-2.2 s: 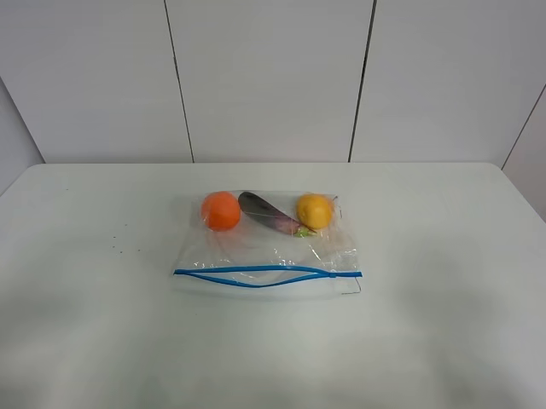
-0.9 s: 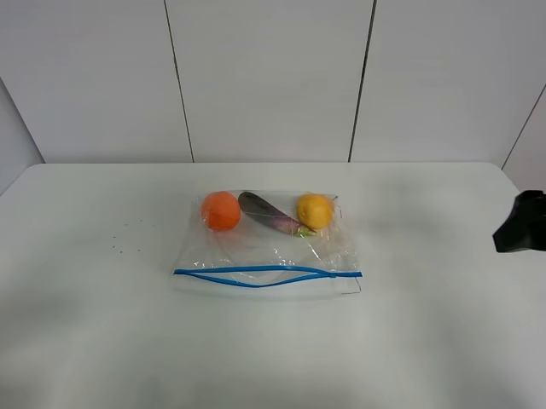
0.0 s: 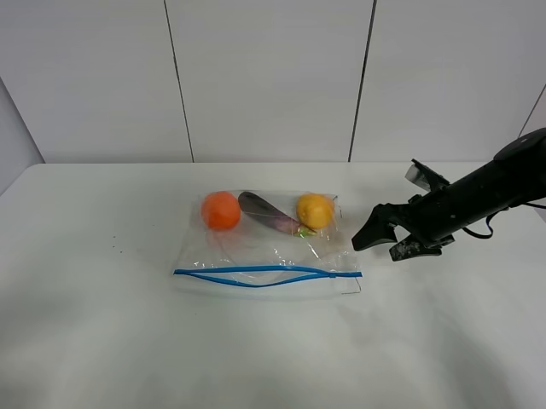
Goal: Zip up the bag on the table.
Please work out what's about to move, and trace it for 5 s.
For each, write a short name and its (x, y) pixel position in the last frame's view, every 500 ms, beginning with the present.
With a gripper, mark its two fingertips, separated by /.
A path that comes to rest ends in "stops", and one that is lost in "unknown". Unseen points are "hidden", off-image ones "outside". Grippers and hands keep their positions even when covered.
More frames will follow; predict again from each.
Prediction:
clear zip bag with blue zipper, holding produce: (267, 238) (267, 238) (267, 238) (265, 235) (262, 231) (260, 221) (260, 208) stops
right gripper: (355, 250)/(393, 260) (338, 251)/(365, 266) (332, 254)/(349, 269) (335, 257)/(342, 266) (335, 254)/(337, 260) (331, 239)/(332, 245) (326, 218)/(328, 225) (327, 211)/(328, 219) stops

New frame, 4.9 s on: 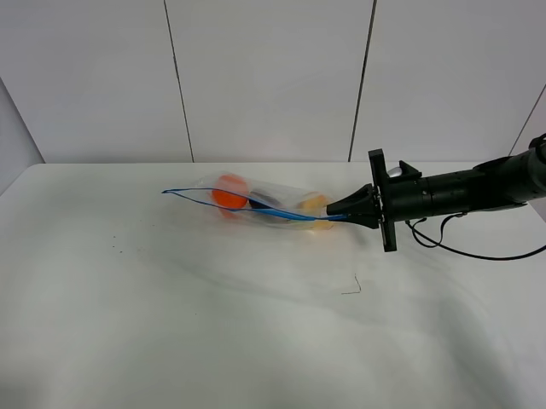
left gripper: outside outside (158, 29)/(174, 85) (280, 141)/(282, 190) (311, 181)/(315, 226) (320, 199)/(323, 234) (322, 205)/(325, 225) (322, 211)/(324, 222) (307, 209)/(308, 217) (260, 194)/(262, 202) (208, 180)/(210, 188)

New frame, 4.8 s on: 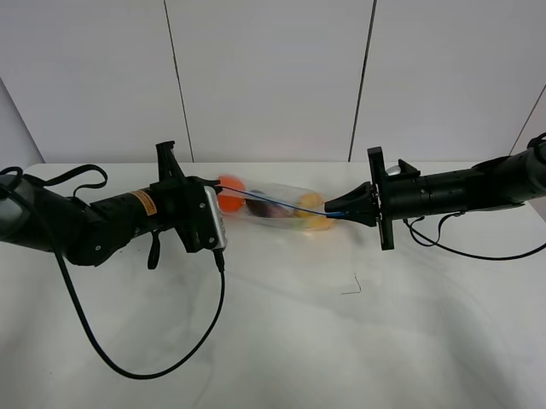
left gripper: (220, 181)/(222, 189) (184, 178)/(186, 185) (174, 177)/(177, 184) (154, 172)/(165, 194) (131, 181)/(152, 207) (111, 206)/(141, 218) (93, 228)/(131, 226) (54, 248)/(101, 246) (3, 308)/(58, 307) outside outside

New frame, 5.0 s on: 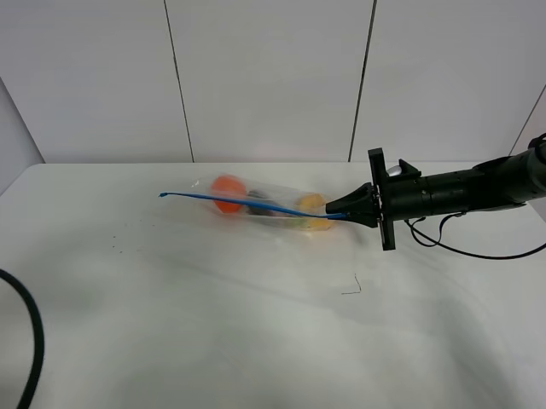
clear zip bag with blue zipper, holding produce: (258, 204) (258, 204) (258, 204) (258, 206) (257, 213) (257, 237) (258, 245) stops
right gripper: (326, 210)/(328, 217) (326, 210)/(328, 217) (326, 210)/(328, 217) (326, 209)/(328, 220) (324, 209)/(332, 229) (372, 222)/(410, 235) (420, 217)/(474, 216) (466, 262)/(503, 263) (512, 313)/(529, 315) (541, 345)/(544, 349) outside

